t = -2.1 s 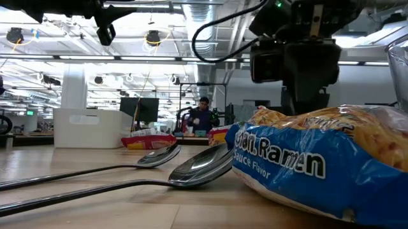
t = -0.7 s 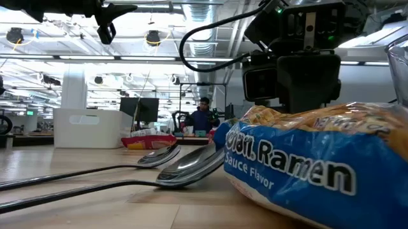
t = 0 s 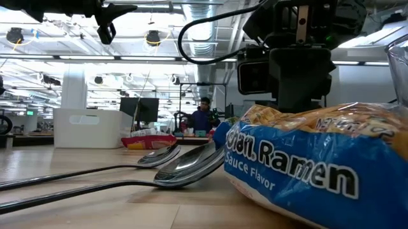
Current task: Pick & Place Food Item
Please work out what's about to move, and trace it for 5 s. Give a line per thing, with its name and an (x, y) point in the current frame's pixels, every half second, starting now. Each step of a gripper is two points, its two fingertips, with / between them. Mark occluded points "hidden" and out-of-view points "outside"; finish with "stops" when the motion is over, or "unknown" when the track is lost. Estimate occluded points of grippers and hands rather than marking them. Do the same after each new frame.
blue ramen packet: (321, 165) (325, 165) (325, 165) (325, 165) (326, 166) (326, 166) (308, 128) (276, 67) (236, 73) (240, 95) (258, 112)
robot's right gripper: (284, 110)/(283, 129) (311, 122)/(311, 142) (322, 117)/(323, 138) (319, 117)/(320, 138) (311, 125)/(312, 140) (312, 133)/(312, 133) (305, 78)/(305, 78) outside (228, 31)/(228, 31) (234, 47)/(234, 47) (261, 82)/(261, 82)

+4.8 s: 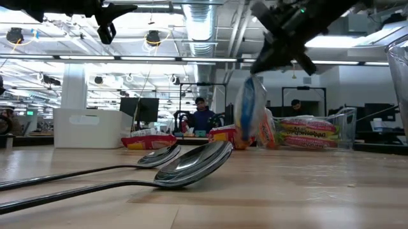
blue ramen packet: (251, 109) (273, 117) (248, 79) (259, 65) (288, 80) (308, 88) (325, 94) (330, 108) (336, 119) (337, 124) (338, 124)
robot's right gripper: (250, 71)/(250, 71) (277, 84)/(277, 84) (258, 45)/(258, 45) (260, 32)/(260, 32) (286, 53)/(286, 53) (313, 51)/(313, 51) (325, 67)/(325, 67) (335, 86)/(335, 86) (332, 91)/(332, 91) (333, 101)/(333, 101) (336, 101)/(336, 101)

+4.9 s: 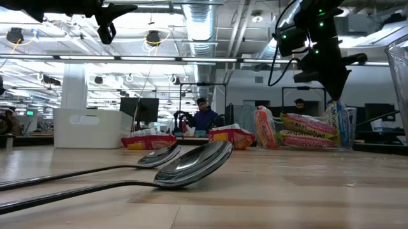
robot's right gripper: (336, 101)/(336, 101) (334, 102)/(338, 100) (337, 94)/(344, 92) (307, 67)/(312, 70) (275, 41)/(278, 46) (270, 56)/(274, 60) (261, 47)/(264, 53) (248, 42)/(250, 46) (245, 47)/(248, 51) (242, 65)/(243, 66) (241, 112)/(241, 110)

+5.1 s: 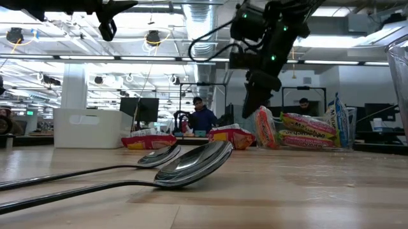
red ramen packet: (232, 137) (232, 137) (232, 137) (232, 137) (233, 138) (232, 138) (222, 129) (204, 111) (222, 83) (221, 69) (222, 75)
robot's right gripper: (242, 117)/(242, 114) (245, 136)/(249, 129) (240, 133)/(245, 127) (244, 139)/(249, 134) (246, 147)/(249, 142) (247, 144)/(248, 143) (234, 126)/(234, 126) (216, 100)/(216, 100) (235, 75)/(235, 75) (235, 51)/(235, 51) (228, 64)/(228, 64)

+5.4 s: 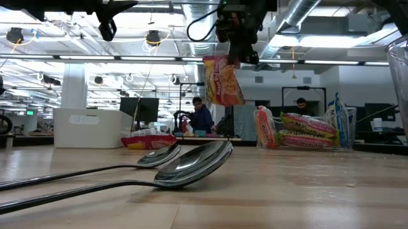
red ramen packet: (223, 81) (217, 77) (222, 76) (238, 52) (256, 50) (274, 49) (287, 56) (286, 76) (286, 90) (291, 93) (295, 97)
robot's right gripper: (229, 64)/(229, 64) (221, 58)/(221, 58) (225, 56)/(226, 56) (242, 35)/(242, 35) (270, 24)/(270, 24) (278, 30)/(278, 30) (286, 43)/(286, 43) (287, 64)/(287, 64) (284, 79)/(284, 79) (282, 83)/(282, 83) (302, 88)/(302, 88)

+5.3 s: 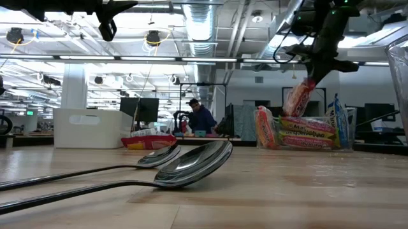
red ramen packet: (298, 99) (305, 100) (310, 101) (312, 102) (314, 102) (312, 102) (312, 102) (314, 102) (317, 103) (320, 104) (319, 106)
robot's right gripper: (309, 90)/(309, 90) (319, 92)/(319, 92) (321, 93)/(325, 93) (330, 93)/(336, 94) (328, 93)/(334, 94) (324, 93)/(330, 94) (322, 93)/(332, 94) (317, 90)/(335, 92) (326, 92)/(345, 92) (338, 100)/(358, 97) (328, 97)/(348, 96)

